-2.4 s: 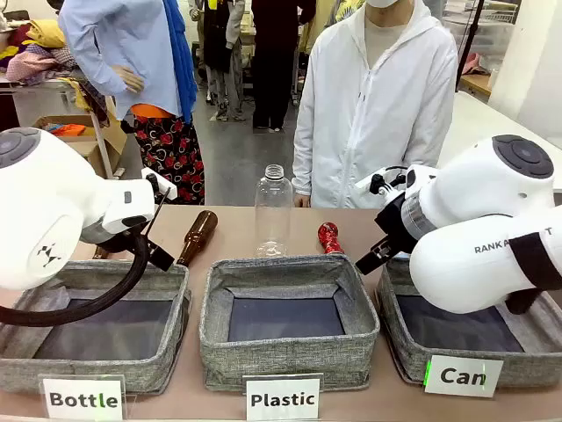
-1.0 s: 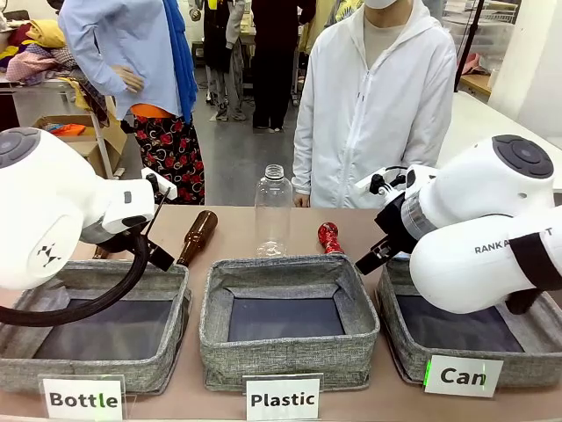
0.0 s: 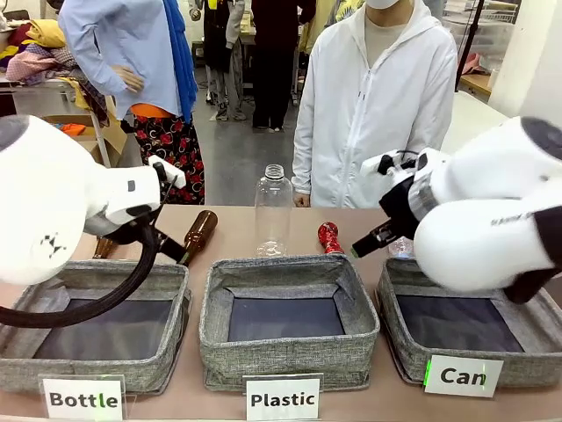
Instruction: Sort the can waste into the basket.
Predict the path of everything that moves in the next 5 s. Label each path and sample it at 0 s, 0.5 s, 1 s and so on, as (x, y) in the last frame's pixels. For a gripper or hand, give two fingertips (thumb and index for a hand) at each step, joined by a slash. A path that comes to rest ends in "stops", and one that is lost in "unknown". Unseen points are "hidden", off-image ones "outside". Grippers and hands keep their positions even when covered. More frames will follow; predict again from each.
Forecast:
brown glass bottle: (110, 234) (110, 234) (110, 234) (110, 234) (110, 234) (110, 234) (110, 234) (110, 234) (110, 234) (110, 233) (121, 213)
hand on the left: (306, 209)/(299, 214) (306, 209)/(299, 214) (305, 209)/(299, 214) (305, 209)/(299, 214) (306, 209)/(299, 214) (310, 209)/(304, 214) (289, 204)/(282, 207) (214, 184)/(204, 189) (148, 203)/(127, 205) (127, 226)/(96, 226) (135, 203)/(108, 211)
robot's left gripper: (187, 255)/(157, 237) (177, 218)/(154, 214) (27, 196)/(40, 210) outside outside stops
robot's right gripper: (387, 235)/(355, 251) (399, 229)/(374, 221) (494, 219)/(496, 188) outside outside outside (547, 223)/(511, 207) (545, 220)/(502, 213) (521, 214)/(481, 213) (487, 217)/(450, 218) (471, 238)/(436, 237)

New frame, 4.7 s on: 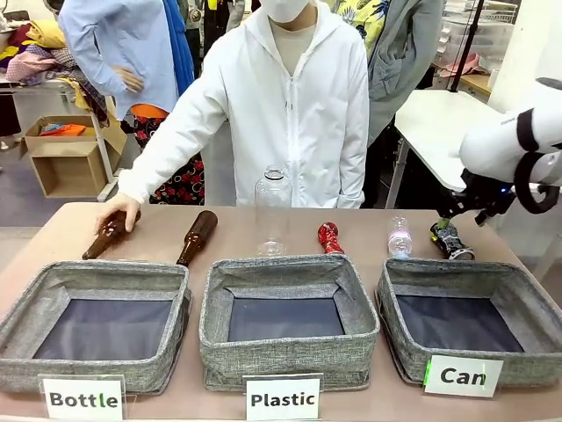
brown glass bottle: (111, 233) (127, 200) (134, 241) (141, 281) (148, 322) (140, 322) (132, 322) stops
crushed black Pepsi can: (451, 242) (451, 242) (451, 242) (451, 242) (450, 243) (453, 240) (489, 210) (481, 230) (492, 256) (488, 282) (484, 307)
hand on the left: (129, 229)/(97, 230) (139, 185)/(115, 198) (147, 186)/(129, 198) (156, 188)/(143, 198) (164, 190)/(156, 198) (246, 205)/(235, 207) (289, 207)/(283, 211) (279, 207)/(272, 212) (279, 207)/(272, 212) (282, 195)/(271, 194) (284, 182)/(269, 177)
robot's left gripper: outside outside outside outside outside outside outside/(10, 268) (2, 253)/(20, 277) stops
robot's right gripper: (479, 225)/(444, 225) (466, 241)/(431, 239) (467, 242)/(432, 239) (454, 248)/(444, 247) (452, 248)/(446, 247) (460, 241)/(445, 240) (492, 209)/(476, 209) (479, 232)/(472, 239) (485, 254)/(486, 266) (485, 247)/(489, 271) (485, 247)/(490, 274)

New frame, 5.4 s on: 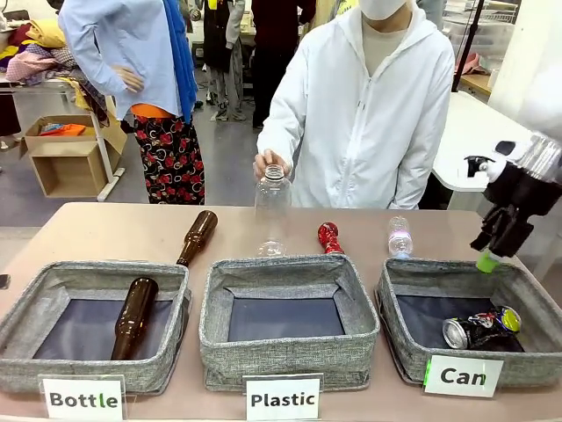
large clear plastic bottle: (273, 213) (273, 213) (278, 195) (295, 276) (283, 313) (291, 312) stops
crushed black Pepsi can: (481, 328) (489, 334) stops
hand on the left: (286, 172)/(268, 163) (292, 226)/(255, 234) (292, 225)/(246, 229) (278, 251)/(249, 250) (294, 239)/(278, 246) (284, 196)/(277, 195) (282, 204)/(276, 206) (282, 207)/(277, 210) (285, 207)/(279, 211) (289, 207)/(282, 210) (277, 196)/(270, 198)
robot's right gripper: (477, 250)/(480, 266) (476, 214)/(482, 191) (480, 189)/(493, 151) (477, 197)/(488, 161) (478, 197)/(489, 161) (477, 198)/(487, 162) (435, 180)/(424, 146) (379, 193)/(346, 175) (372, 213)/(336, 214) (372, 214)/(336, 214) (350, 237)/(314, 237)

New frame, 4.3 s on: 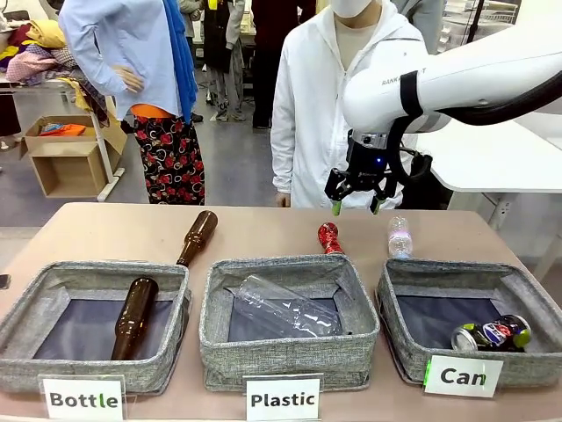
brown glass bottle: (198, 237) (198, 237) (198, 237) (185, 248) (173, 258) (161, 268) (149, 279) (137, 289) (125, 300) (113, 310) (101, 320)
crushed red can: (330, 241) (330, 241) (330, 241) (337, 238) (344, 235) (351, 232) (357, 229) (364, 226) (371, 223) (378, 220) (385, 217)
hand on the left: (287, 207)/(281, 210) (291, 207)/(284, 209) (257, 179)/(250, 182) (259, 182)/(252, 185) (260, 186)/(254, 188) (262, 189)/(256, 192) (264, 192)/(257, 195) (265, 195)/(259, 198) (267, 198)/(261, 201) (268, 201)/(263, 205) (270, 204)/(264, 208)
robot's left gripper: outside/(19, 275) outside/(19, 275) outside/(19, 275) outside/(19, 275) outside/(19, 275) outside/(16, 273) outside outside outside outside outside
robot's right gripper: (372, 214)/(336, 213) (358, 225)/(322, 224) (343, 248)/(308, 250) (329, 255)/(323, 255) (333, 253)/(321, 254) (346, 236)/(336, 237) (377, 213)/(367, 215) (377, 213)/(367, 215) (384, 214)/(375, 217) stops

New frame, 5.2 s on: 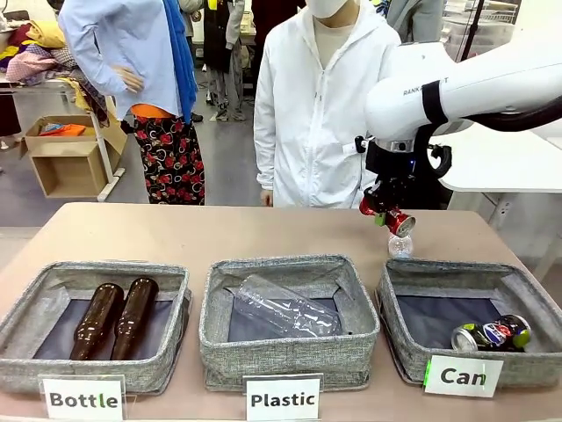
crushed red can: (387, 215) (393, 207) (460, 244) (465, 263) (467, 278) (440, 301) (438, 296) stops
small plastic bottle with blue cap: (400, 239) (400, 239) (400, 239) (400, 239) (400, 239) (385, 234) (350, 220) (306, 252) (314, 287) (311, 291) (307, 296)
hand on the left: (270, 206)/(265, 209) (272, 206)/(268, 209) (277, 206)/(271, 209) (285, 206)/(280, 210) (291, 206)/(285, 210) (288, 205)/(282, 208) (284, 205)/(279, 208) (285, 203)/(281, 206) (285, 202)/(281, 205) (282, 204)/(277, 207) (278, 206)/(273, 209)
hand on the right: outside outside outside outside (368, 189)/(370, 196) (374, 217)/(387, 225) (343, 209)/(361, 224) (306, 236)/(323, 255) (308, 245)/(328, 261) outside outside
robot's right gripper: (388, 221)/(380, 224) (392, 214)/(384, 218) (453, 254)/(452, 259) (466, 281)/(466, 288) (459, 278)/(460, 295) (461, 276)/(463, 296) (454, 263)/(449, 284) (471, 250)/(463, 237) (471, 240)/(468, 214) (473, 243)/(469, 220) (474, 243)/(470, 220)

